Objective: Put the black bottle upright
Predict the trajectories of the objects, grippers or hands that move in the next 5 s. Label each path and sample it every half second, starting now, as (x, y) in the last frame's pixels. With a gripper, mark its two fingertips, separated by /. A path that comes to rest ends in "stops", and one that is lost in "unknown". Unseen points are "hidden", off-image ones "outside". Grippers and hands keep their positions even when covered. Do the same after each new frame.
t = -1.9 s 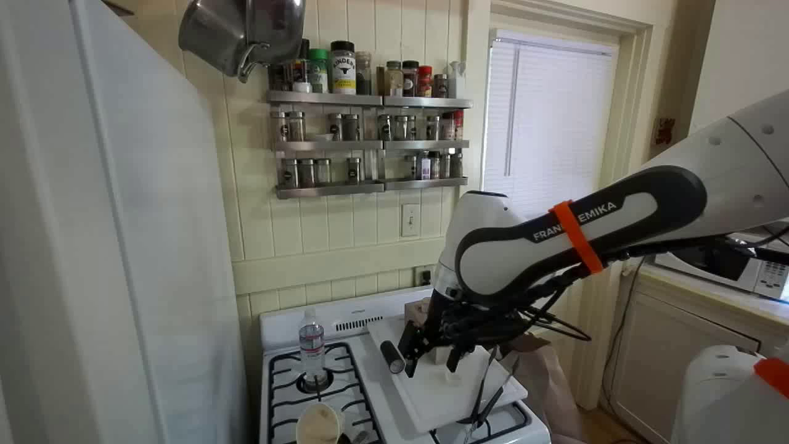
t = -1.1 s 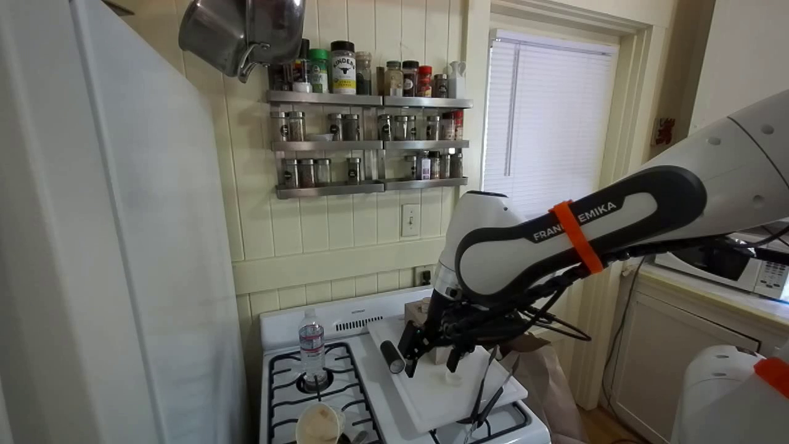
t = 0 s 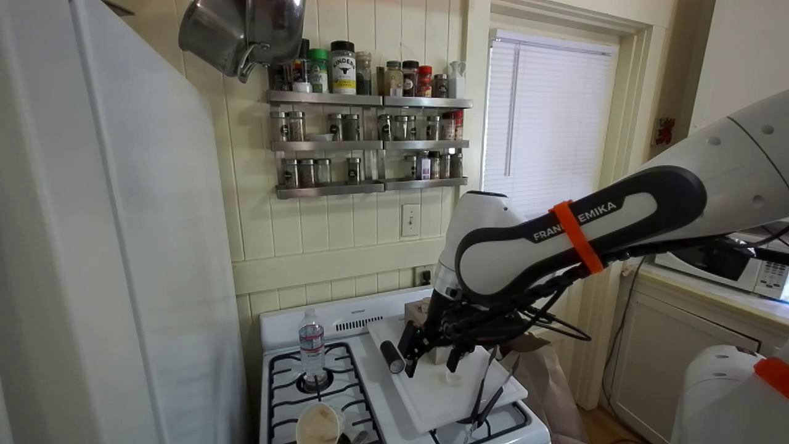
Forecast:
gripper: (449, 370)/(411, 375) (449, 370)/(411, 375) (449, 370)/(411, 375) (449, 370)/(411, 375) (449, 370)/(411, 375) (432, 334)/(396, 329) (441, 316)/(407, 310) (437, 313)/(404, 309) (437, 315)/(404, 313) (429, 314)/(398, 314) (422, 321)/(389, 322)

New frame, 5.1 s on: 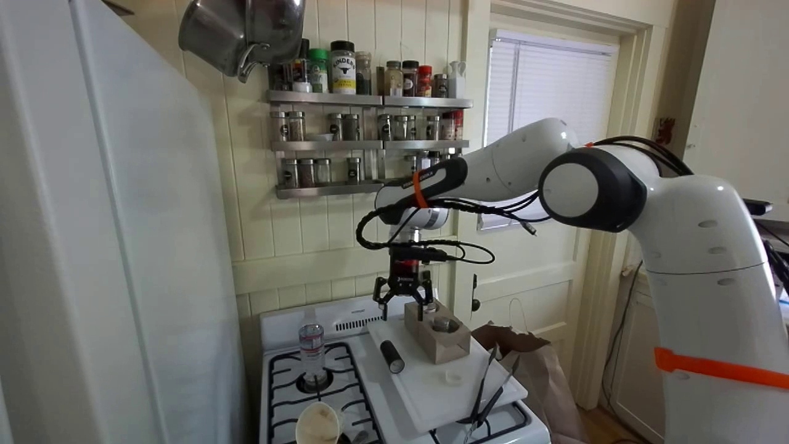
black bottle: (392, 356) (392, 356) (392, 356) (392, 356) (392, 356) (392, 356) (391, 356) (387, 353) (365, 332) (360, 319) (366, 318)
gripper: (420, 322)/(388, 322) (409, 326)/(378, 326) (404, 330)/(374, 332) (407, 337)/(377, 340) (408, 340)/(378, 343) (406, 344)/(376, 347) (397, 349)/(380, 351) (391, 344)/(378, 345) (369, 320)/(356, 321) (368, 308)/(355, 307) (373, 304)/(359, 305)

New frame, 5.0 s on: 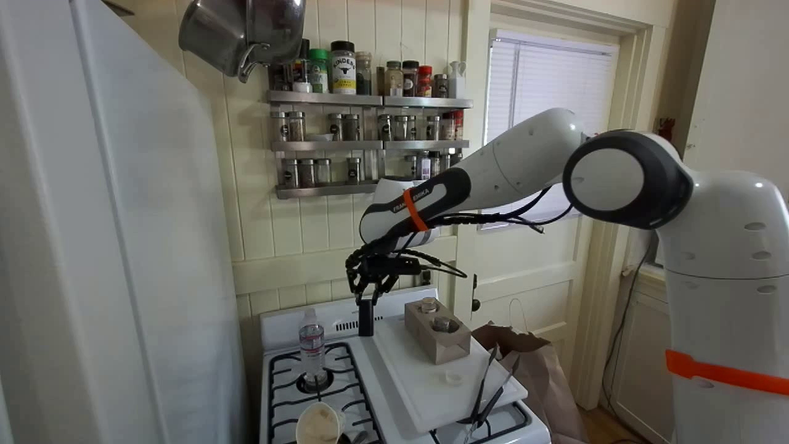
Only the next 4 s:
black bottle: (366, 318) (401, 324) (418, 326) (416, 329) (422, 335) (421, 340) (411, 343) (398, 347) (398, 347)
gripper: (373, 304)/(359, 305) (402, 305)/(388, 305) (429, 310)/(416, 310) (422, 310)/(408, 312) (428, 320)/(414, 322) (429, 324)/(415, 327) (415, 328)/(402, 332) (404, 331)/(388, 335) (413, 330)/(383, 336)

